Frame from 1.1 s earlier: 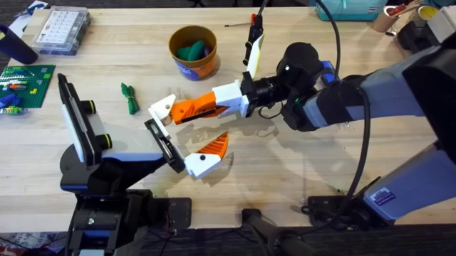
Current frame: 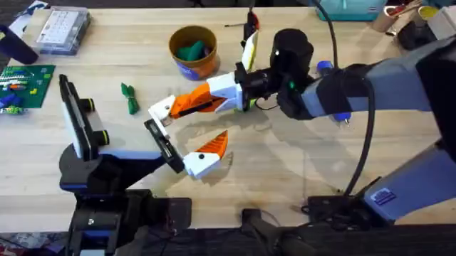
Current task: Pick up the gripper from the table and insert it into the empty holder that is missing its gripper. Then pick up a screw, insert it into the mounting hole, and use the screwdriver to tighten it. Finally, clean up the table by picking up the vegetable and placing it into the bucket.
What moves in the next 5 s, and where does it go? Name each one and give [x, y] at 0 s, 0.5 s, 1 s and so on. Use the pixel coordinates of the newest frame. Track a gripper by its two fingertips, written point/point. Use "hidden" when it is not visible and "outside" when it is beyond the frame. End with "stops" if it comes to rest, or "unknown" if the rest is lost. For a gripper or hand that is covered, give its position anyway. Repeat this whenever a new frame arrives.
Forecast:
orange gripper finger: [185, 106] [184, 106] [182, 105] [192, 112] [193, 114] [195, 117] [199, 121] [203, 126] [199, 122] [189, 112] [187, 110]
left gripper: [202, 99]/[227, 130] [202, 98]/[227, 129] [198, 96]/[224, 126] [211, 109]/[231, 145] [213, 111]/[232, 148] [214, 114]/[232, 151] [220, 121]/[235, 160] [225, 128]/[237, 169] [220, 122]/[236, 160] [209, 106]/[232, 140] [206, 103]/[230, 135]
right gripper: [171, 112]/[175, 118] [170, 112]/[174, 118] [166, 112]/[168, 117] [177, 120]/[180, 125] [175, 124]/[176, 129] [174, 127]/[172, 133] [179, 113]/[182, 123] [184, 99]/[192, 113] [187, 94]/[197, 110] [190, 95]/[200, 111] [191, 98]/[199, 110]

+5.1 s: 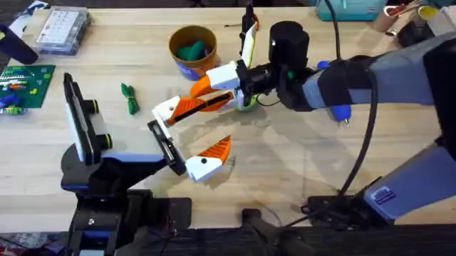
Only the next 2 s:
right gripper: [192, 98]/[198, 110] [190, 100]/[195, 109] [188, 100]/[191, 107] stops

